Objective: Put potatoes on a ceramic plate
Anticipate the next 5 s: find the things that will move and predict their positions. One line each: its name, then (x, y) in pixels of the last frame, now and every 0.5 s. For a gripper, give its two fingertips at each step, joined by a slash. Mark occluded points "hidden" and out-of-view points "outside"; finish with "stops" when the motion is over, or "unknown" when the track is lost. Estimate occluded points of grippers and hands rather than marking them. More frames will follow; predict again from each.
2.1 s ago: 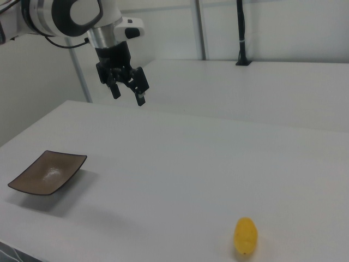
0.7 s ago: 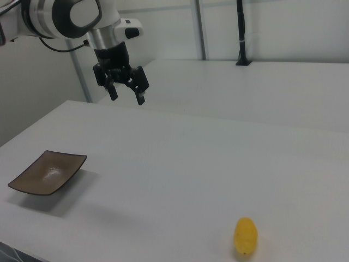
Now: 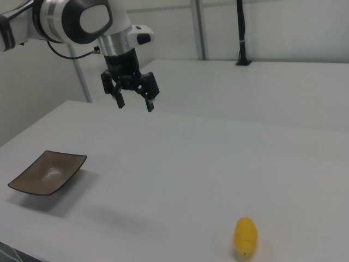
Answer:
yellow potato: (246, 236) (246, 236) (246, 236) (246, 236) (246, 236) (246, 236) (245, 236) (245, 236) (225, 201) (203, 161) (160, 145)
gripper: (151, 110)/(124, 107) (174, 117)/(145, 114) (223, 142)/(190, 140) (247, 184)/(214, 181) (259, 218)/(225, 216) (264, 235)/(231, 234) (263, 240)/(231, 238) (258, 242)/(237, 241) (253, 219)/(231, 218) (219, 167)/(197, 167) (170, 126)/(150, 125)

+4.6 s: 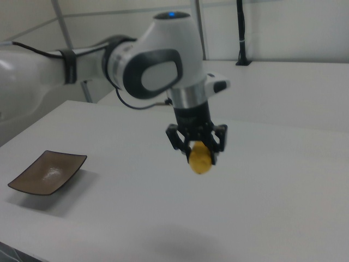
yellow potato: (200, 157) (155, 143) (109, 130) (67, 119) (61, 140) (56, 160) (51, 171) (47, 174) (44, 176) stops
gripper: (213, 161)/(191, 160) (163, 123)/(144, 123) (114, 113)/(98, 112) (74, 125)/(59, 124) (63, 153)/(50, 151) (58, 171)/(46, 168) (62, 171)/(44, 166) (86, 139)/(69, 134) (116, 107)/(102, 99) (121, 101)/(104, 91) (135, 105)/(112, 99)

